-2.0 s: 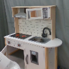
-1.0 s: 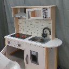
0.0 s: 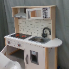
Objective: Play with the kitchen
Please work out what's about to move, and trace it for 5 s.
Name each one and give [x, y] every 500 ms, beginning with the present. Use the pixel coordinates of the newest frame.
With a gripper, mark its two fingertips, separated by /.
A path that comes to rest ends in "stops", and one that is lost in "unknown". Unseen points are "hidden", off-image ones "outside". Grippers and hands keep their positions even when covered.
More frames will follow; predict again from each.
white oven door with window: [2, 59] [5, 60] [7, 60] [10, 60] [12, 59] [14, 59] [16, 58] stops
white robot gripper: outside outside outside [8, 53]/[9, 60] [12, 52]/[12, 59] [13, 50]/[13, 57] [14, 48]/[15, 55] [12, 47]/[13, 54] [10, 45]/[12, 53] [8, 44]/[10, 50] [6, 42]/[9, 49]

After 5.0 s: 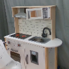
white robot gripper: [6, 42]/[9, 49] [5, 41]/[8, 47] [3, 41]/[8, 47] [3, 40]/[8, 45] [4, 40]/[9, 43] [5, 40]/[10, 42] [6, 40]/[10, 41] [7, 41]/[11, 42] [7, 42]/[11, 43] [7, 42]/[11, 43] [8, 42]/[10, 42]

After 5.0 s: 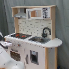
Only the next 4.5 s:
white robot gripper: [8, 42]/[10, 42] [8, 42]/[10, 43] [8, 42]/[10, 43] [8, 41]/[10, 43] [8, 41]/[10, 43] [8, 41]/[10, 43] [8, 41]/[10, 44] [8, 40]/[10, 44] [7, 40]/[9, 45] [6, 39]/[8, 46]

